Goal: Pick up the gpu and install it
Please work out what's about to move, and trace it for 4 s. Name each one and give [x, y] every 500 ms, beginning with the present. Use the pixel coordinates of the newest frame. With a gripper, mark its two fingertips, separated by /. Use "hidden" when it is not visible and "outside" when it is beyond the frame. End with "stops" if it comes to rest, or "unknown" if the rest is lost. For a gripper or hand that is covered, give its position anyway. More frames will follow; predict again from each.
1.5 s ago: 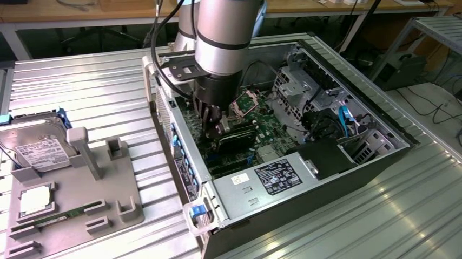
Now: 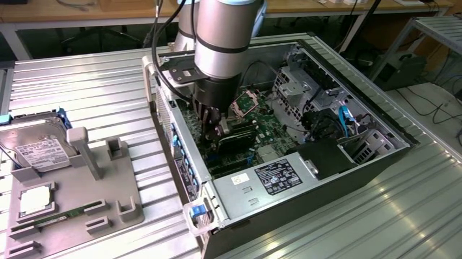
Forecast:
gripper: [207, 143]/[207, 143] [207, 143]/[207, 144] [207, 142]/[207, 142] [207, 140]/[207, 140] [207, 139]/[207, 139] [207, 137]/[207, 137] [209, 136]/[209, 136] [212, 136]/[212, 136] [213, 135]/[213, 136]

